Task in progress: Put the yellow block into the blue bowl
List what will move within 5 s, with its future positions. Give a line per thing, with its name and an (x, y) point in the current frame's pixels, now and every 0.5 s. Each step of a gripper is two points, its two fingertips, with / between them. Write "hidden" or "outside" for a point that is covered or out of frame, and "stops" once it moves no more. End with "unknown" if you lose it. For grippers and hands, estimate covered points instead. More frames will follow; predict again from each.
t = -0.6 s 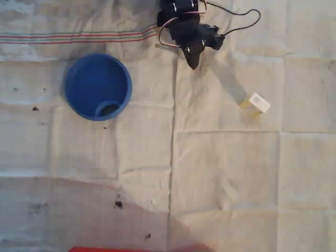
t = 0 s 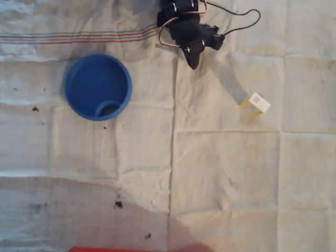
gripper: (191, 68)/(191, 68) (191, 68)/(191, 68) (191, 68)/(191, 68) (193, 72)/(193, 72) (209, 81)/(209, 81) (239, 102)/(239, 102) (253, 125)/(255, 125) (251, 94)/(271, 86) (250, 96)/(272, 86) (251, 107)/(273, 96) (249, 108)/(269, 97)

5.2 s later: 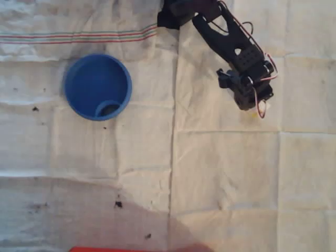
yellow and white block: (256, 104) (236, 104) (216, 103) (162, 100) (117, 82) (88, 76) (85, 87) (88, 93) stops
gripper: (249, 108)/(266, 99) (251, 110)/(255, 109) (226, 96)/(231, 96) (151, 100)/(154, 104) (96, 72)/(97, 77) (82, 71)/(82, 75) (79, 79)/(79, 85) (81, 67)/(80, 91) (121, 50)/(121, 51) (167, 53)/(167, 53) (176, 70)/(176, 70)

